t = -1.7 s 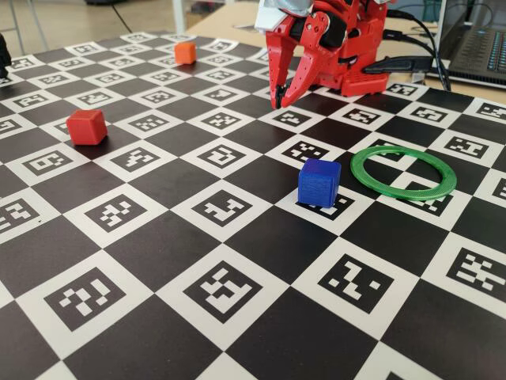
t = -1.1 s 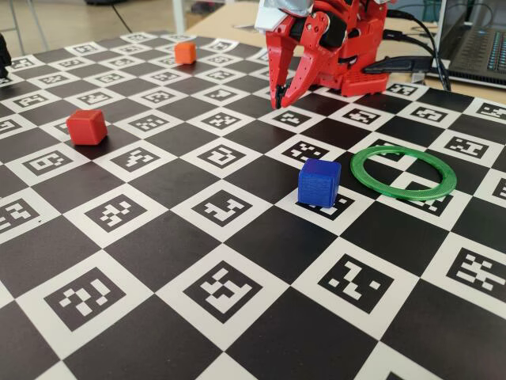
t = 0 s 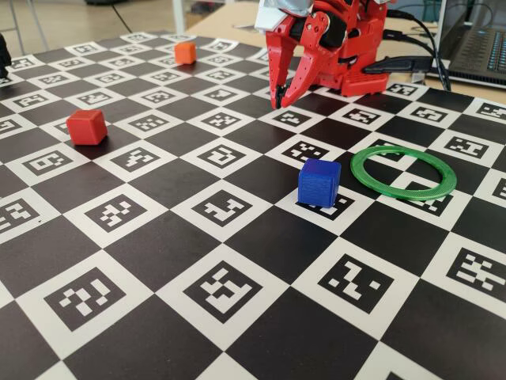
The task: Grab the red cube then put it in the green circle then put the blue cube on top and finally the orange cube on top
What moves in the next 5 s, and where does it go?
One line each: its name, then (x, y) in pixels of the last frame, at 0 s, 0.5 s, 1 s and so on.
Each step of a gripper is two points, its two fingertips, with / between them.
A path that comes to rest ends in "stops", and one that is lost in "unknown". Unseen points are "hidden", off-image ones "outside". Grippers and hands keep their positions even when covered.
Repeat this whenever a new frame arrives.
red robot gripper: (284, 106)/(275, 108) (284, 106)/(275, 108) (284, 106)/(275, 108) (284, 106)/(275, 108) (283, 106)/(275, 108) (283, 106)/(274, 108) (282, 106)/(274, 108) (279, 17)/(274, 20) outside outside (56, 63)/(133, 55)

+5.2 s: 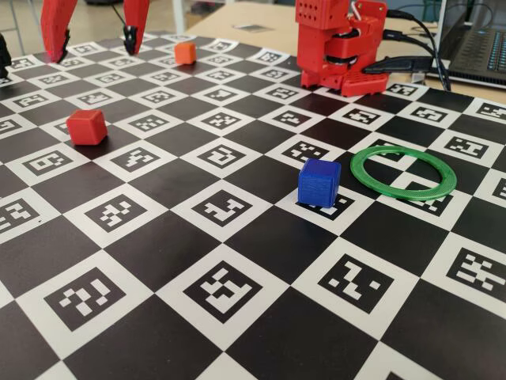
red cube: (87, 127) (87, 127) (87, 127) (87, 127) (87, 127) (87, 127) (87, 127) (87, 127) (92, 125) (108, 88) hidden
red robot gripper: (56, 63)/(133, 55) (40, 122)/(114, 104) (42, 145)/(111, 124) (38, 144)/(104, 123) (42, 143)/(96, 121) (58, 151)/(104, 126) (59, 154)/(102, 127) (67, 154)/(102, 128) (85, 146)/(104, 129) (101, 109)/(119, 93) outside

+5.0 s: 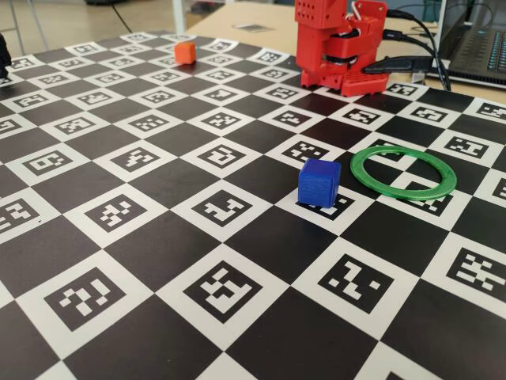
red cube: hidden hidden (401, 10) (427, 27) (431, 88) (424, 123) (408, 140) (411, 147) (413, 153) (410, 157) (406, 157)
red robot gripper: outside outside (405, 29)/(400, 14) (429, 49)/(425, 33) (429, 112)/(430, 93) (421, 148)/(425, 127) (402, 165)/(410, 143) (407, 172)/(413, 150) (409, 178)/(414, 156) (405, 182)/(411, 160) (402, 184)/(408, 160)

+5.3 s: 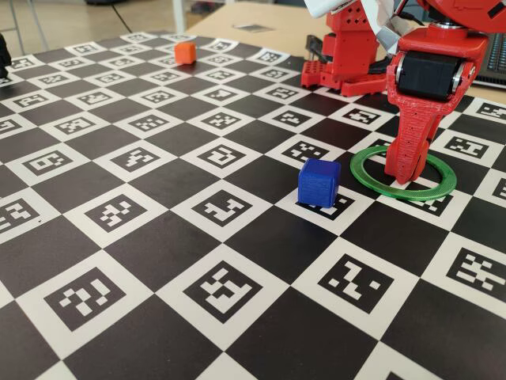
red robot gripper: (402, 184)/(408, 161) (405, 187)/(411, 160) (395, 188)/(412, 157) (384, 171)/(411, 137) (343, 105)/(376, 79) (252, 49)/(303, 36) (250, 24)/(310, 23) (285, 64)/(338, 55) (299, 142)/(341, 115) (297, 185)/(334, 150) (295, 207)/(332, 168)

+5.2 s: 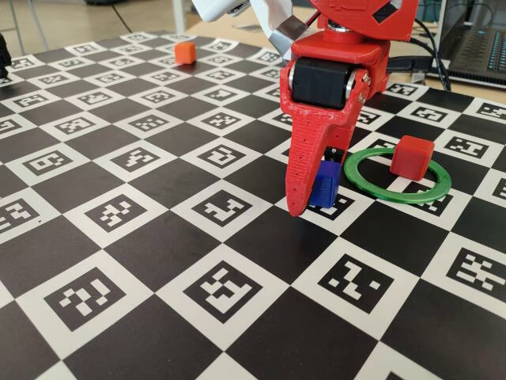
blue cube: (319, 183) (319, 183) (319, 183) (317, 169) (316, 155) (320, 128) (340, 48) (369, 39) (401, 48) (433, 56) (438, 92)
red robot gripper: (295, 216)/(330, 176) (304, 222)/(333, 178) (311, 223)/(327, 180) (310, 203)/(327, 167) (309, 184)/(327, 155) (312, 151)/(331, 129) (330, 69)/(353, 49) (362, 59)/(380, 41) (397, 67)/(408, 50) (432, 76)/(436, 59) (436, 112)/(440, 94)

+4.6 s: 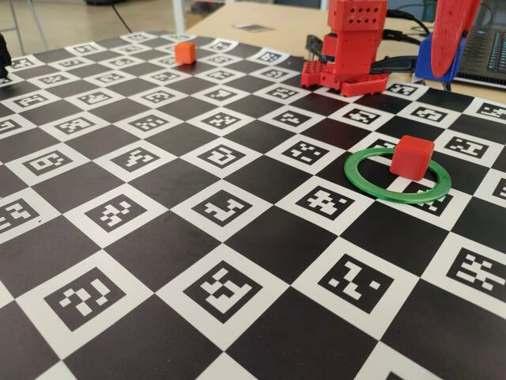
blue cube: (440, 58) (437, 93) (431, 101) (414, 105) (413, 109) (412, 114) (421, 116) (427, 118) (424, 120) stops
red robot gripper: (439, 78)/(442, 61) (435, 113)/(439, 96) (428, 121)/(434, 103) (409, 124)/(424, 106) (408, 129)/(423, 111) (407, 134)/(422, 116) (417, 136)/(427, 118) (425, 137)/(430, 120) (421, 140)/(428, 122) stops

